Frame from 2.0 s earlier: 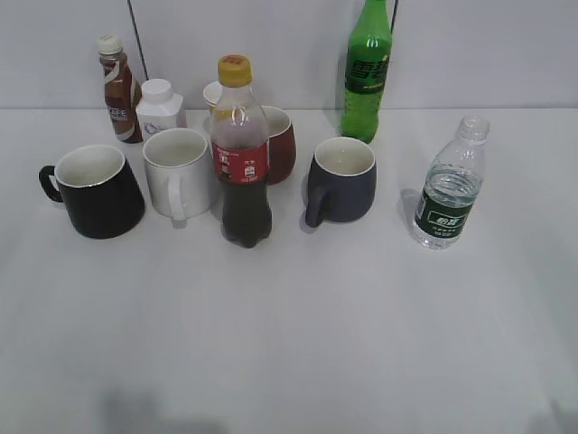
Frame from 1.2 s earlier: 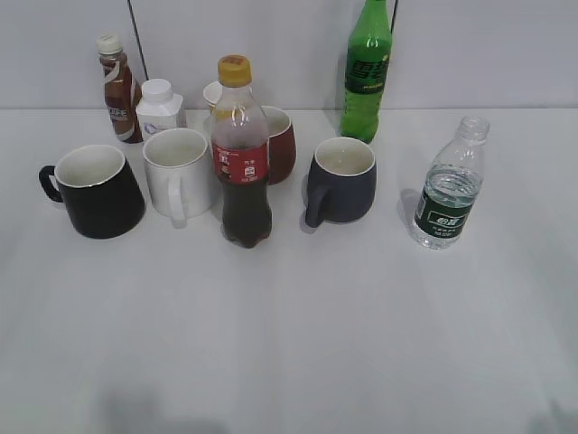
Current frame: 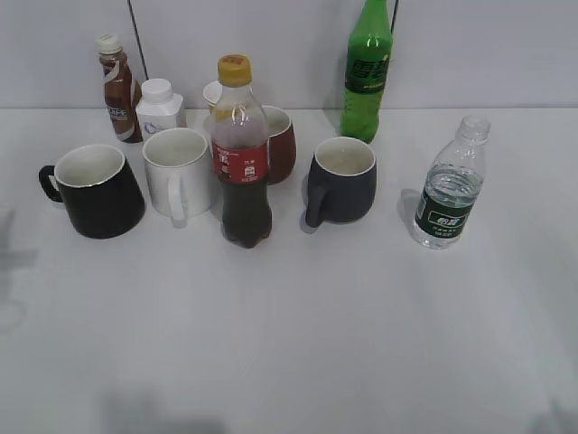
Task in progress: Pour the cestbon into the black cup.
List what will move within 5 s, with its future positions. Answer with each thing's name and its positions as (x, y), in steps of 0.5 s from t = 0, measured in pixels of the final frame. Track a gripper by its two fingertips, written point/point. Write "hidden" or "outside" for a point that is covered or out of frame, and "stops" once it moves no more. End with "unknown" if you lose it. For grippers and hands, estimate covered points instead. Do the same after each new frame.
black mug: (96, 191) (96, 191) (96, 191) (99, 190) (104, 190) (96, 189) (46, 187) (33, 185) (47, 190) (112, 209) (200, 231)
clear Cestbon water bottle: (451, 185) (451, 185) (451, 185) (451, 185) (451, 185) (451, 185) (451, 185) (451, 185) (452, 185) (443, 166) (426, 139)
robot's left gripper: outside (4, 211)/(23, 211) (13, 192)/(33, 199) (28, 185)/(52, 193) (68, 169)/(85, 177) (65, 162)/(69, 163) outside outside (0, 162)/(4, 162) (42, 179)/(46, 180) (182, 178)/(185, 180)
robot's right gripper: outside outside outside outside outside outside outside (482, 224)/(528, 217) (439, 235)/(488, 227) (422, 183)/(458, 176) (387, 160)/(422, 125)

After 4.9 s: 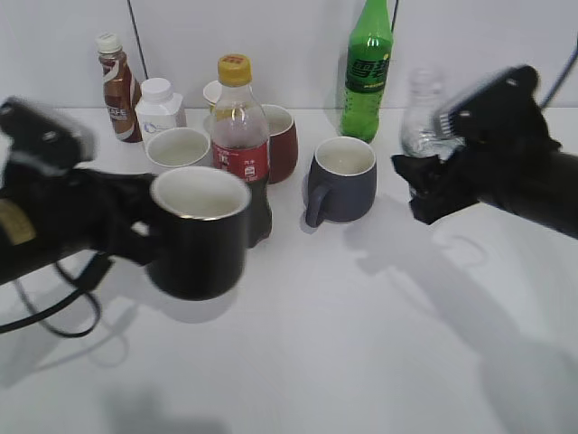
black mug: (195, 232) (224, 225) (253, 217) (277, 217) (280, 219) (256, 201) (180, 174) (88, 179) (79, 190) (90, 202) (90, 202)
clear Cestbon water bottle: (430, 141) (405, 126) (379, 111) (363, 102) (365, 103) (393, 121) (447, 108) (459, 135) (456, 155) (449, 173) (443, 179)
robot's left gripper: (166, 183)/(169, 185) (228, 164)/(231, 166) (236, 162)/(239, 165) (245, 162)/(248, 165) (247, 164)/(250, 166) (243, 160)/(246, 162) (72, 97)/(76, 98) (6, 141)/(10, 141) (49, 173)/(52, 174) (39, 194)/(49, 194) (30, 204)/(51, 205)
robot's right gripper: (395, 161)/(432, 132) (347, 154)/(368, 103) (349, 138)/(352, 83) (355, 115)/(354, 59) (367, 104)/(366, 48) (347, 140)/(379, 95) (465, 103)/(511, 91) (431, 141)/(469, 130) (422, 161)/(458, 150) (416, 179)/(451, 169) (412, 185)/(446, 175)

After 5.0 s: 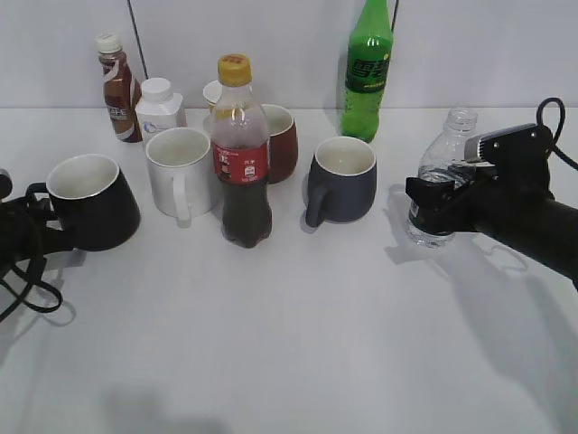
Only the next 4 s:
robot's left gripper: (30, 204)/(51, 205) (26, 219)/(50, 220) (5, 202)/(32, 203) outside outside outside stops
robot's right gripper: (412, 185)/(446, 175) (408, 186)/(449, 173) (414, 149)/(457, 135) (510, 28)/(572, 12) outside outside stops

